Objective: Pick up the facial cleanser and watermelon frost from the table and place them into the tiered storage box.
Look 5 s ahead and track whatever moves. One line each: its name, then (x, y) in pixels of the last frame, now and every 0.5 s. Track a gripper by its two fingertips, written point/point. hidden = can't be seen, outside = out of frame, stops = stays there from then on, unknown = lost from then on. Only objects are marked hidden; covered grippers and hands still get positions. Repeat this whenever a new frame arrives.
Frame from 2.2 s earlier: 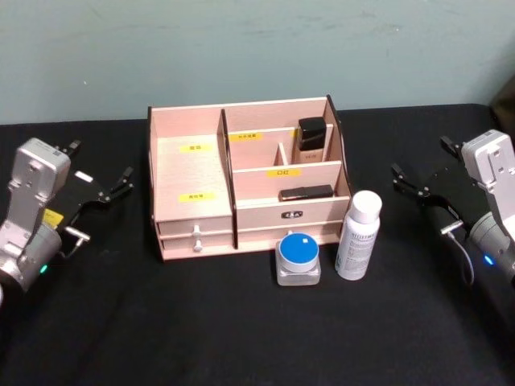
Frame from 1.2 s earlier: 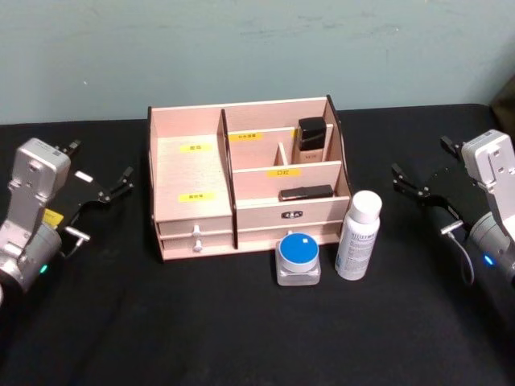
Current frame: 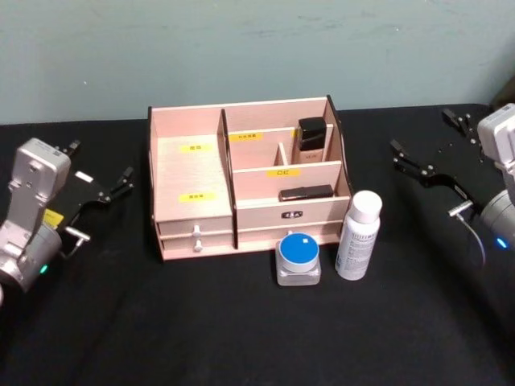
robot's right gripper: (396, 145)/(445, 114) (379, 145)/(430, 106) (352, 190)/(401, 154) (353, 229)/(398, 198) (354, 242)/(397, 213) (352, 241)/(393, 214) (344, 233)/(384, 206) (335, 228)/(374, 200) (330, 230)/(369, 203) (333, 228)/(366, 204) (338, 224)/(361, 207)

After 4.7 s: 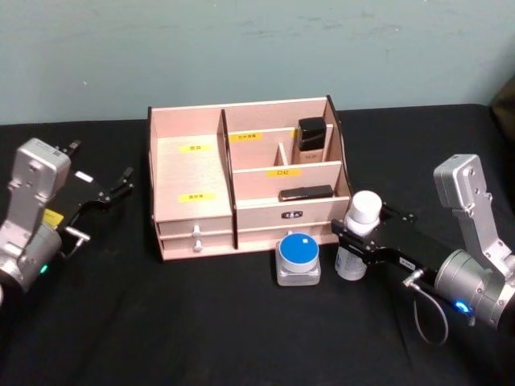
white facial cleanser bottle: (359, 236) (359, 235) (363, 229) (363, 202) (338, 155) (306, 133) (280, 121) (268, 115) (267, 113) (266, 117) (265, 128)
robot's right gripper: (337, 225)/(363, 206) (338, 224)/(361, 207) (343, 220)/(366, 203) (344, 189)/(369, 170) (313, 140)/(338, 120) (280, 119)/(303, 100) (256, 110)/(278, 92) (246, 106)/(267, 87) (246, 102)/(267, 84) (245, 106)/(266, 88) (244, 117)/(264, 100)

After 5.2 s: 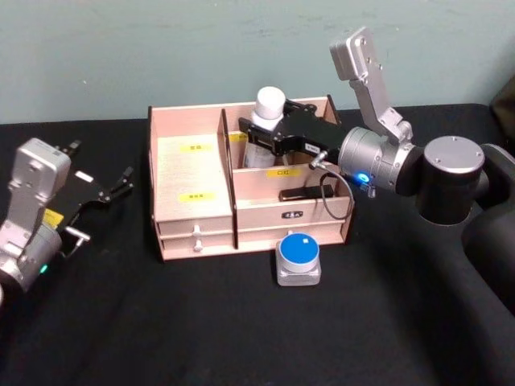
white facial cleanser bottle: (264, 133) (263, 143) (261, 144) (256, 142) (252, 142) stops
robot's right gripper: (244, 124)/(264, 107) (245, 134)/(264, 118) (245, 136)/(265, 120) (240, 141)/(272, 115) (246, 144)/(279, 114) (269, 167)/(305, 131) (282, 237)/(319, 198) (298, 270)/(335, 233) (304, 270)/(342, 235) (301, 271)/(338, 236) (296, 266)/(331, 233)

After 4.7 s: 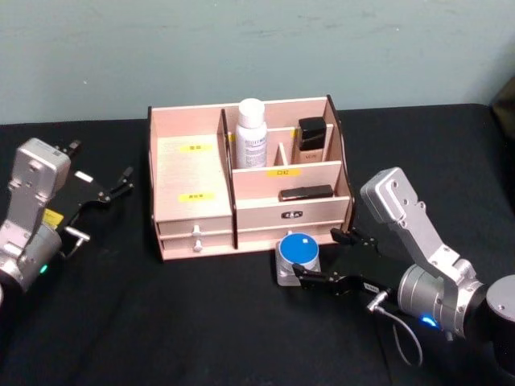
cream jar with blue lid: (298, 260) (298, 260) (298, 260) (298, 260) (298, 259) (299, 259) (297, 255) (278, 240) (254, 216) (236, 204) (219, 194)
robot's right gripper: (299, 269)/(336, 235) (294, 266)/(330, 232) (290, 268)/(325, 234) (288, 269)/(322, 236) (293, 264)/(317, 240) (293, 263)/(317, 240) (292, 260)/(316, 236) (276, 247)/(301, 220) (248, 222)/(272, 192) (233, 203)/(256, 174) (214, 194)/(235, 164)

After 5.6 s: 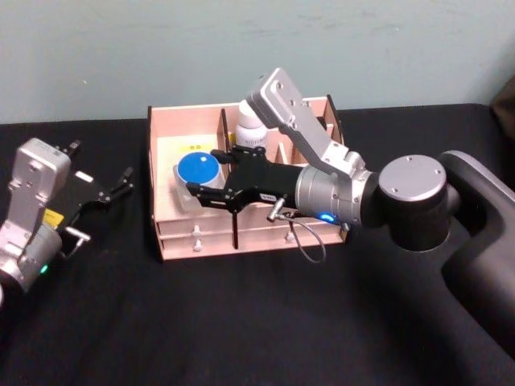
cream jar with blue lid: (199, 182) (198, 170) (197, 163) (197, 165) stops
robot's right gripper: (195, 186)/(216, 157) (193, 171)/(214, 144) (192, 166)/(214, 140) (192, 167)/(214, 142) (193, 168)/(214, 142) (189, 174)/(219, 137) (181, 168)/(213, 130) (166, 154)/(198, 110) (212, 113)/(252, 66) (332, 96)/(385, 59) (407, 128)/(464, 101)

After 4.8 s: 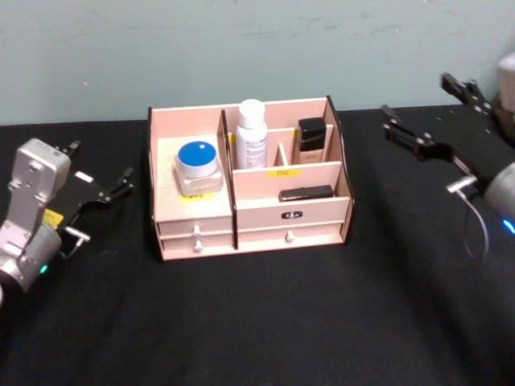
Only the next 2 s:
robot's right gripper: (390, 113)/(448, 83) (414, 155)/(470, 132) (414, 176)/(468, 155) stops

